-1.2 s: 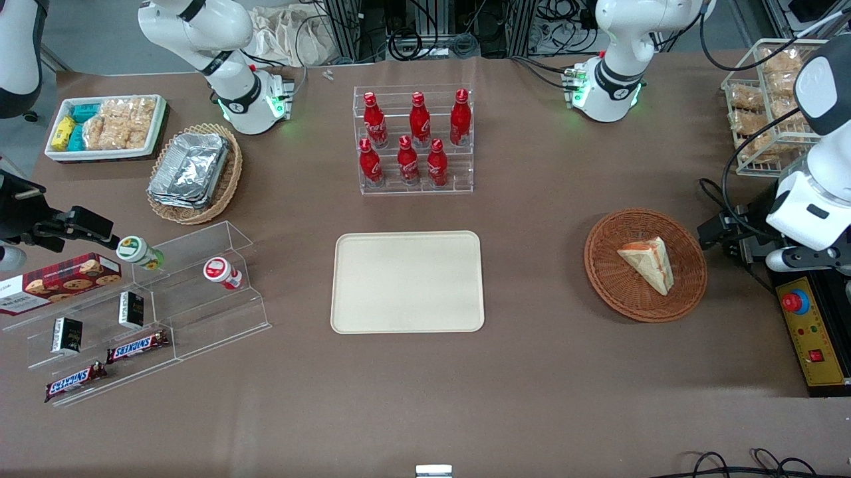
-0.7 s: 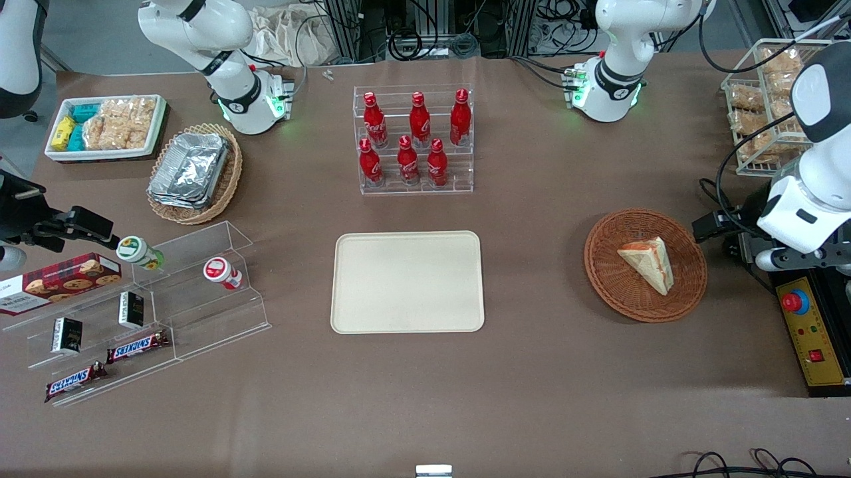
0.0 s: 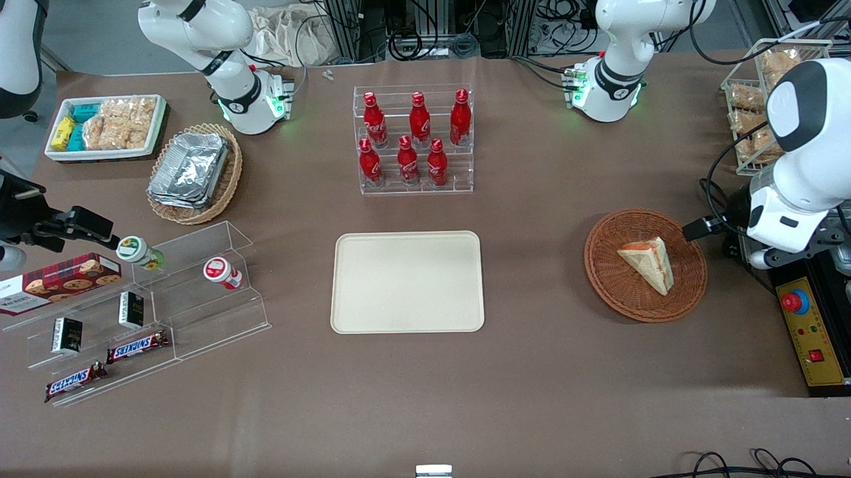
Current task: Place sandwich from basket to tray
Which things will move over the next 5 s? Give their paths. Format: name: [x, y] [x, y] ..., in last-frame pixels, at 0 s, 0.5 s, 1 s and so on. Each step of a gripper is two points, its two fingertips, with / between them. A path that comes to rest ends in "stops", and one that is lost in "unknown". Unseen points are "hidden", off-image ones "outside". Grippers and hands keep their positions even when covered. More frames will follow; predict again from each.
triangular sandwich: [649, 263] [649, 263] [649, 263] [649, 263] [649, 263] [649, 263] [648, 263] [648, 264] [649, 267] [657, 272] [667, 274]
gripper: [687, 239]/[728, 223] [682, 243]/[713, 217] [678, 246]/[706, 218] [675, 252]/[698, 222] [665, 266]/[682, 233] [653, 273]/[670, 243] [649, 274]/[665, 244] [648, 270]/[656, 254] [650, 267]/[654, 259] [665, 272]/[668, 267] [683, 274]/[687, 269]

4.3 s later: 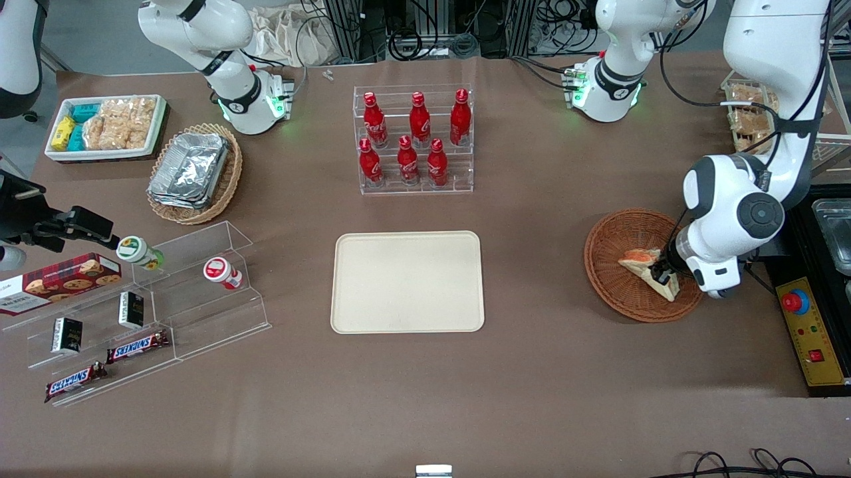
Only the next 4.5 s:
triangular sandwich: [652, 271] [662, 273] [672, 276] [664, 274] [563, 254] hidden hidden hidden hidden [460, 271]
gripper: [655, 270]/[658, 264] [680, 273]/[683, 268] [685, 276]/[688, 270] [679, 274]/[684, 269] [566, 243]/[573, 240] [494, 239]/[501, 237] [465, 250]/[471, 250] [463, 265]/[468, 264] [456, 269]/[474, 266] [450, 281]/[487, 273]

